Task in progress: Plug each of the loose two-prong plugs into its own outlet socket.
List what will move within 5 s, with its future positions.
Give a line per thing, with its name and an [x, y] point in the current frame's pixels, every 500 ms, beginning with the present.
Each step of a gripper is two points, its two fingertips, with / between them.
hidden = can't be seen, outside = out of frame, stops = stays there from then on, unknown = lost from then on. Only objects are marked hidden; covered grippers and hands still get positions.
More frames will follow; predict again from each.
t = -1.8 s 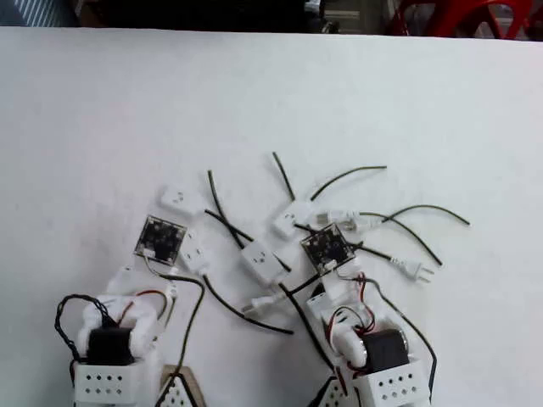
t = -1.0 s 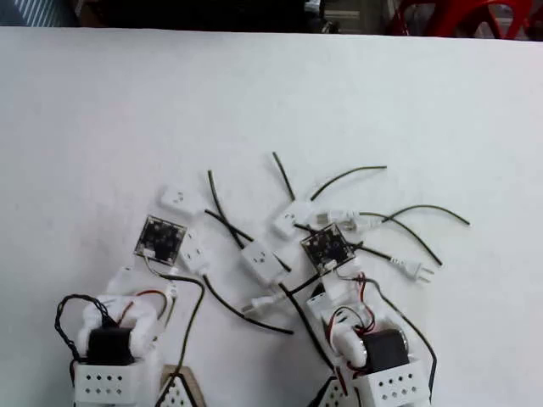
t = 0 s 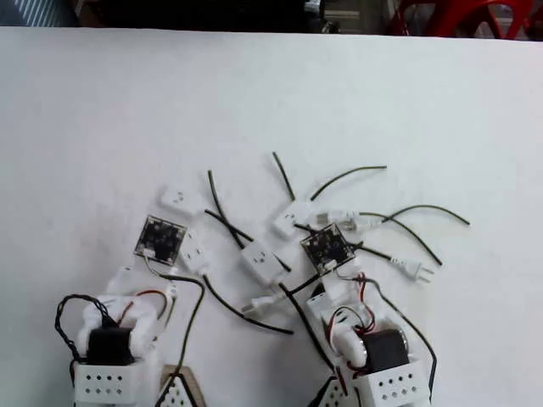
white two-prong plug with cord: [409, 268] [409, 268] hidden hidden hidden [409, 268] [409, 268] [409, 268] [409, 268] [408, 271] [402, 285]
left gripper: [149, 276]/[156, 277] [143, 273]/[150, 274] [141, 270]/[148, 272] stops
right gripper: [318, 281]/[325, 278] [333, 263]/[340, 261] [355, 247]/[362, 246] [376, 240]/[388, 242] [391, 248]/[412, 254] [401, 256]/[425, 261] [401, 264]/[422, 261] [401, 271]/[420, 261] [400, 274]/[416, 262] [400, 277]/[413, 265] [396, 290]/[410, 278]

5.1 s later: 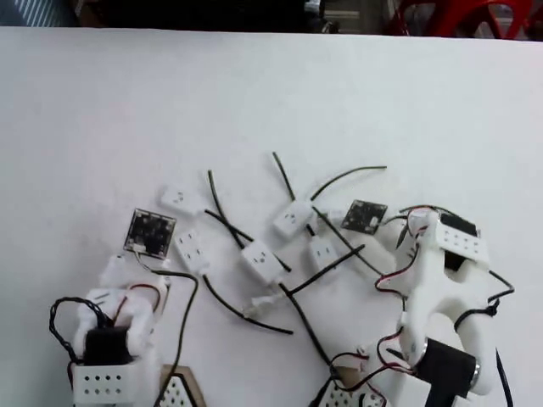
white two-prong plug with cord: [400, 288] [391, 297] [393, 294] [403, 283] [373, 268] [315, 249] [257, 231] [247, 237] [237, 243] [248, 245] [270, 233]
white outlet socket with cord: [294, 217] [281, 201] [277, 195] stops
white two-prong plug with cord: [266, 303] [265, 303] [268, 304] [272, 307] [275, 309] stops
left gripper: [141, 269]/[148, 270] [141, 269]/[148, 270] [141, 268]/[148, 270] [141, 267]/[148, 269] [140, 247]/[146, 249] [139, 214]/[145, 215] [137, 181]/[143, 181] [172, 191]/[178, 191] [207, 200]/[213, 201] [202, 202]/[214, 207] [175, 209]/[204, 218]
right gripper: [395, 293]/[409, 282] [384, 300]/[399, 291] [386, 297]/[400, 288] [395, 285]/[409, 277] [364, 270]/[379, 262] [307, 252]/[321, 244] [249, 235]/[263, 226] [240, 244]/[252, 231] [230, 253]/[240, 235] [234, 242]/[249, 234] [253, 224]/[272, 221]

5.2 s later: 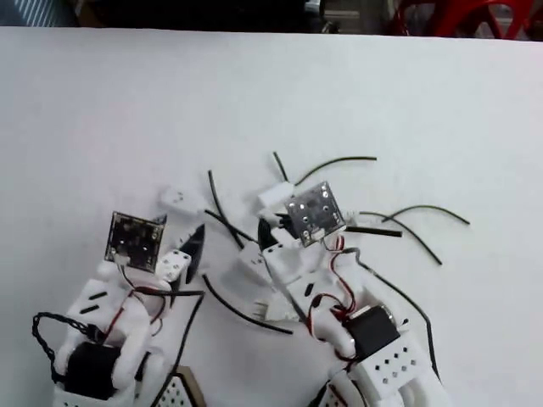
white two-prong plug with cord: [278, 225] [283, 223] [288, 221] [291, 220] [291, 220] [291, 220] [258, 227] [228, 222] [220, 218] [223, 212] [224, 208]
white outlet socket with cord: [193, 254] [194, 253] [194, 252] [195, 249] [198, 242] [201, 235] stops
left gripper: [166, 215]/[204, 224] [170, 228]/[207, 235] [173, 241]/[210, 246] [177, 244]/[209, 251] [182, 234]/[205, 246] [186, 224]/[200, 241] [164, 225]/[175, 234] [133, 235]/[143, 236] [128, 241]/[138, 241] stops
right gripper: [262, 218]/[281, 214] [267, 215]/[285, 211] [271, 212]/[290, 208] [274, 210]/[293, 206] [274, 210]/[293, 206] [275, 210]/[293, 205] [247, 224]/[261, 216] [216, 227]/[233, 217] [210, 224]/[226, 213] [213, 218]/[229, 208] [214, 214]/[231, 204]

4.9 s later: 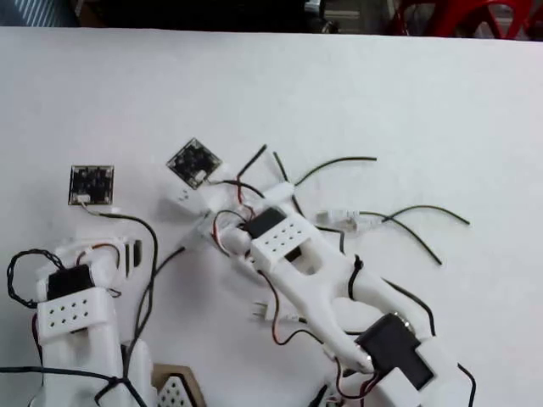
white two-prong plug with cord: [223, 209] [227, 205] [226, 201] [225, 197] [241, 181] [285, 146] [328, 110] stops
white outlet socket with cord: [203, 231] [207, 233] [206, 229] [204, 225] [221, 206] [266, 164] [311, 121] stops
left gripper: [130, 243]/[140, 243] [130, 243]/[140, 243] [130, 244]/[140, 244] [130, 244]/[140, 244] [128, 244]/[138, 244] [122, 243]/[132, 242] [117, 242]/[126, 241] stops
right gripper: [214, 215]/[230, 204] [217, 211]/[233, 201] [217, 207]/[233, 197] [216, 203]/[232, 192] [233, 185]/[249, 177] [278, 148]/[294, 143] [322, 110]/[338, 110] [322, 114]/[340, 113] [322, 131]/[346, 130] [321, 173]/[348, 181] [324, 198]/[348, 212]

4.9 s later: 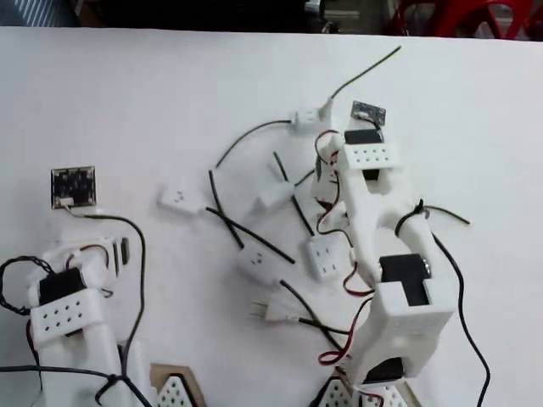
white two-prong plug with cord: [339, 217] [339, 217] [339, 215] [341, 214] [336, 212] [338, 209] [340, 207] [341, 204] [343, 205] [336, 200] [283, 219]
right gripper: [323, 196]/[348, 210] [326, 204]/[347, 218] [327, 206]/[344, 221] [330, 207]/[344, 219] [326, 206]/[340, 217] [328, 203]/[343, 214] [331, 201]/[345, 212] [332, 199]/[347, 209] [334, 199]/[349, 210] [328, 197]/[344, 202] [275, 220]/[291, 217]

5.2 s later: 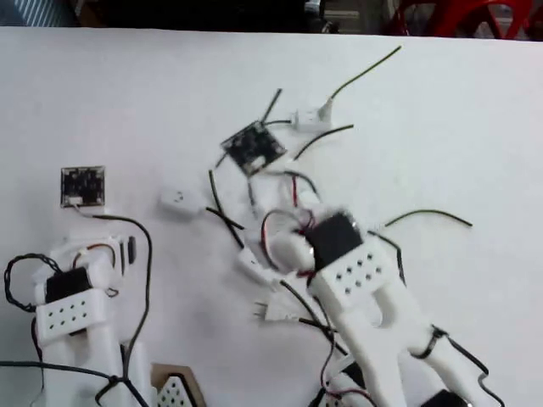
white two-prong plug with cord: [261, 227] [206, 226] [212, 234] [227, 220] [287, 175] [375, 142] [392, 139] stops
white outlet socket with cord: [260, 263] hidden hidden hidden [260, 263] [260, 263] [260, 263] [271, 257] [280, 250] stops
left gripper: [123, 240]/[132, 238] [132, 183]/[146, 176] [152, 171]/[194, 175] [169, 184]/[210, 192] [153, 197]/[187, 203] [200, 216]/[221, 243] [245, 235]/[254, 274] [264, 241]/[264, 269] [254, 229]/[256, 248] [218, 202]/[224, 221] [182, 176]/[192, 193]
right gripper: [254, 230]/[270, 223] [201, 231]/[216, 222] [202, 237]/[218, 226] [215, 225]/[233, 219] [276, 172]/[296, 173] [367, 133]/[378, 143] [384, 131]/[395, 144] stops

